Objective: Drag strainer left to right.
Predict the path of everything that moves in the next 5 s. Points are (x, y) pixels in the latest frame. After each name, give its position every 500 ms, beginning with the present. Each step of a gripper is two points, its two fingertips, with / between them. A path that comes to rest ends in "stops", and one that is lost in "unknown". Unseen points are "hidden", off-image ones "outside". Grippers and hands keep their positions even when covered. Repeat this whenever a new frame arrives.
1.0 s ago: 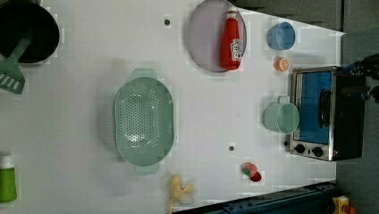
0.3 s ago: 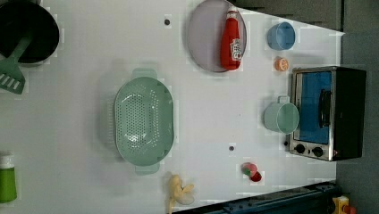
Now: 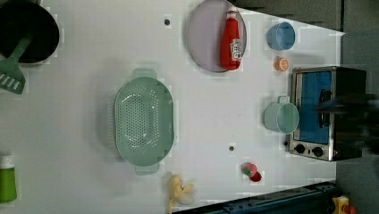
green oval strainer: (144, 121) (144, 121) (144, 121) (148, 120) (152, 119) (156, 118) (169, 116) (189, 113) (209, 113) (227, 119) (236, 117)
black robot gripper: (316, 108)/(336, 141) (210, 121)/(228, 149) (165, 119)/(177, 153) (164, 115)/(172, 146) (163, 110)/(168, 139) (162, 105)/(165, 133) (174, 103)/(176, 131) (192, 103)/(192, 129) (210, 104)/(210, 130) (224, 109)/(227, 132) (235, 105)/(237, 129)

